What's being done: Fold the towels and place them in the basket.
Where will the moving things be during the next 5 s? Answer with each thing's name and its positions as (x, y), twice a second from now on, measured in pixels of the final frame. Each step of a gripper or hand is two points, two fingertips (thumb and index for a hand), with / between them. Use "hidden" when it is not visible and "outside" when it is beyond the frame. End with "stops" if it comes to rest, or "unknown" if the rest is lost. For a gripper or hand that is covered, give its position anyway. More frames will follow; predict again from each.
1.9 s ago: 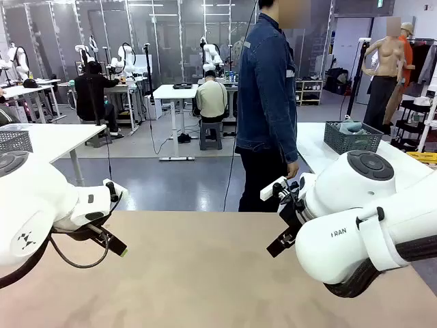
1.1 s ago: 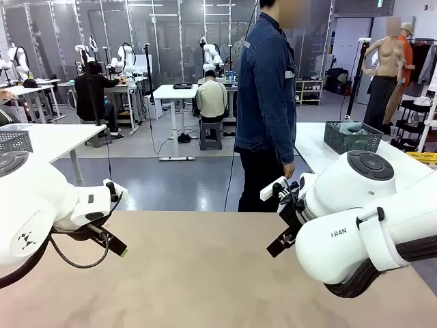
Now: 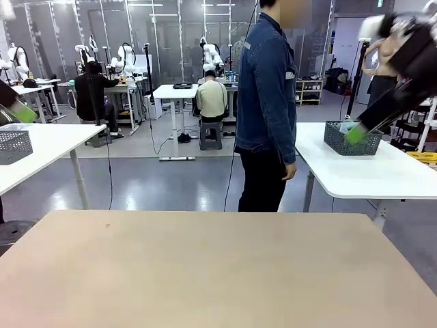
green towel: (356, 141) (356, 141) (356, 141) (356, 141) (356, 137) (353, 114) (350, 92) (346, 91) (347, 93) (327, 124) (322, 132)
dark gray plastic basket: (353, 138) (353, 138) (353, 138) (353, 138) (353, 133) (350, 109) (348, 85) (349, 81) (350, 76) (351, 78) (346, 112)
light blue towel: (350, 128) (350, 128) (350, 128) (350, 128) (348, 123) (339, 101) (330, 80) (330, 118) (329, 132) stops
gray towel: hidden hidden hidden hidden hidden hidden hidden (339, 73) (334, 74) (319, 114) (316, 124)
hand on the left: (293, 175)/(284, 180) (293, 181)/(284, 186) (294, 188)/(283, 193) (297, 182)/(287, 188) (305, 163)/(296, 169) (326, 119)/(324, 127) (346, 75)/(352, 86) (361, 70)/(364, 81) (363, 66)/(367, 77) (359, 64)/(366, 76) (352, 99)/(362, 109)
hand on the right: outside outside (302, 126)/(307, 125) (315, 125)/(320, 124) (331, 124)/(338, 122) outside outside outside outside outside (326, 105)/(331, 103)
robot's left gripper: (27, 117)/(2, 107) outside outside stops
robot's right gripper: (378, 126)/(352, 137) outside/(421, 110) outside/(427, 108) stops

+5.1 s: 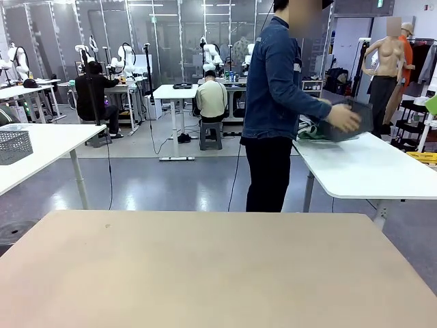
green towel: (322, 132) hidden (322, 132) (322, 132) (322, 132) (322, 132) (324, 127) (324, 127) (276, 145) (228, 163) (193, 200)
dark gray plastic basket: (345, 120) (356, 155) (395, 163) (401, 164) stops
hand on the left: (351, 107)/(361, 118) (361, 148)/(366, 156) (290, 178)/(285, 184) (270, 178)/(264, 184) (302, 175)/(294, 181) (298, 174)/(289, 180) (303, 165)/(296, 172) (317, 131)/(313, 141) (254, 142)/(251, 150) (191, 152)/(189, 160) (136, 149)/(133, 157)
hand on the right: (326, 105)/(331, 103) (339, 133)/(345, 133) (376, 145)/(380, 141) (348, 146)/(359, 144) (309, 134)/(316, 131) (316, 125)/(322, 123) (321, 112)/(327, 109) (322, 107)/(330, 105) (292, 129)/(296, 131) (262, 152)/(262, 158) (255, 150)/(252, 158)

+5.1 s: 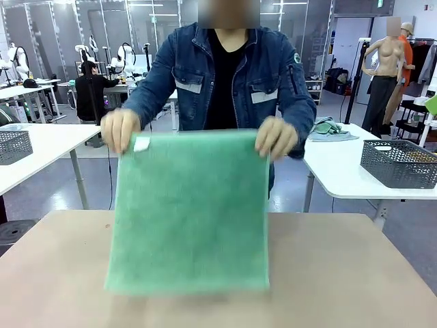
green towel: (190, 213) (191, 273) (189, 270) stops
gray towel: (316, 124) (316, 124) (316, 124) (316, 124) (316, 124) (316, 124) (316, 124) (316, 123) (317, 119) (317, 114) (317, 109)
hand on the left: (128, 145)/(124, 152) (145, 229)/(139, 235) (145, 228)/(134, 230) (160, 216)/(152, 219) (182, 204)/(179, 208) (222, 201)/(217, 207) (259, 184)/(253, 189) (278, 174)/(272, 179) (290, 166)/(286, 172) (300, 159)/(295, 166) outside
hand on the right: (261, 142)/(257, 150) (251, 227)/(249, 236) (244, 219)/(246, 228) (255, 195)/(260, 204) (270, 168)/(278, 175) (287, 145)/(293, 151) (301, 130)/(307, 130) (306, 122)/(313, 120) (310, 113)/(316, 110) (315, 104)/(320, 101) (318, 96)/(325, 93)
robot's left gripper: outside outside outside outside outside outside (22, 156)/(19, 130) (30, 228)/(36, 192) (41, 254)/(48, 213) (42, 255)/(49, 215) (84, 301)/(96, 260)
robot's right gripper: outside/(426, 109) outside/(426, 109) outside/(426, 109) outside/(426, 109) outside/(426, 109) outside/(413, 118) (354, 159)/(343, 187) (322, 222)/(318, 260) (312, 238)/(307, 277) (311, 239)/(306, 278) (276, 270)/(270, 307)

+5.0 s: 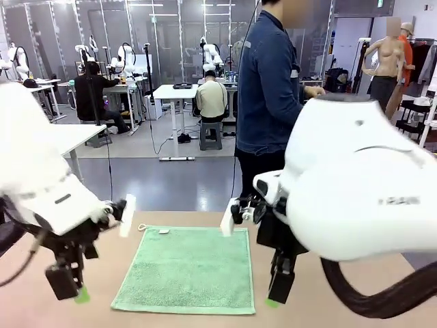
gray towel: (317, 109) (317, 120) (321, 129) (354, 105) (349, 131) (336, 151) (333, 152) (328, 151) stops
hand on the left: outside (333, 137)/(332, 144) (343, 128)/(342, 135) (369, 82)/(373, 88) (346, 114)/(347, 123) (327, 146)/(324, 156) (320, 148)/(315, 158) (318, 146)/(314, 156) (330, 142)/(328, 150) (345, 141)/(343, 148) (349, 147)/(346, 154)
hand on the right: (318, 96)/(325, 93) (318, 100)/(326, 98) (317, 109)/(322, 106) (337, 83)/(345, 77) (331, 95)/(339, 92) outside outside outside outside outside outside
robot's left gripper: (84, 301)/(96, 260) (109, 306)/(120, 268) (110, 306)/(122, 272) (109, 308)/(121, 273) (111, 315)/(124, 281) (119, 319)/(129, 286) (118, 323)/(127, 291) (118, 323)/(128, 291) (126, 312)/(127, 305) (126, 310)/(128, 303) (127, 307)/(129, 303)
robot's right gripper: (276, 270)/(270, 307) (262, 291)/outside (253, 287)/(252, 325) (251, 285)/(251, 323) (250, 292)/outside (245, 297)/outside (245, 299)/outside (247, 299)/outside (245, 311)/(245, 321) (245, 308)/(245, 315) (246, 312)/(246, 313)

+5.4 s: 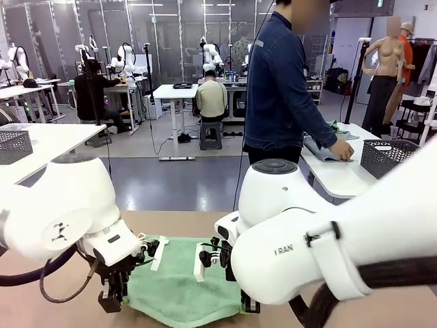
hand on the left: (352, 152)/(349, 160) outside outside (337, 151)/(341, 156) outside outside outside outside outside outside (331, 154)/(329, 162)
hand on the right: outside outside outside outside (308, 135)/(313, 133) (312, 131)/(318, 128) (319, 128)/(326, 127) (329, 128)/(337, 126) (325, 137)/(331, 136) (319, 142)/(326, 140) (316, 139)/(322, 140)
robot's left gripper: (123, 306)/(124, 302) (124, 305)/(125, 300) (131, 284)/(132, 280) (146, 260)/(147, 257) (145, 251)/(145, 248) (141, 251)/(141, 248) (147, 253)/(146, 237) (144, 250)/(142, 232) (144, 252)/(141, 230) (141, 236)/(137, 215) (99, 193)/(88, 174)
robot's right gripper: (244, 312)/(244, 313) (248, 300)/(248, 301) (255, 288)/(255, 289) (243, 268)/(243, 269) (243, 254)/(243, 254) (245, 251)/(245, 252) (244, 239)/(242, 255) (248, 232)/(244, 252) (248, 232)/(244, 254) (253, 231)/(245, 251) (272, 239)/(251, 254)

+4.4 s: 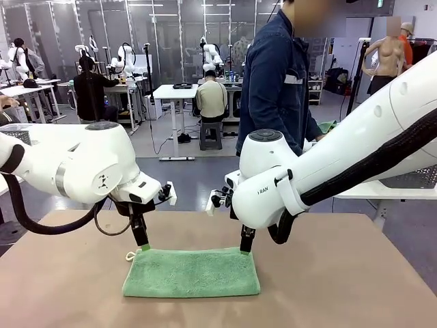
green towel: (192, 273) (192, 273) (192, 273) (192, 273) (192, 273) (192, 273) (192, 273) (193, 273) (193, 273) (215, 273) (238, 273)
hand on the left: outside (329, 154)/(327, 162) (339, 152)/(337, 160) (337, 154)/(333, 163) (338, 160)/(337, 167) outside outside outside (301, 165)/(295, 172) outside outside
robot's left gripper: (144, 244)/(141, 223) (109, 201)/(100, 181) (66, 166)/(47, 149) (36, 158)/(15, 139) (44, 161)/(23, 142) stops
robot's right gripper: (250, 231)/(245, 252) (268, 235)/(249, 251) (276, 255)/(250, 264) (271, 256)/(245, 262) (274, 260)/(247, 265) (270, 270)/(242, 271) (265, 273)/(239, 272) (252, 273)/(249, 273) (249, 273)/(247, 273) (252, 272)/(250, 272) (292, 252)/(290, 252)

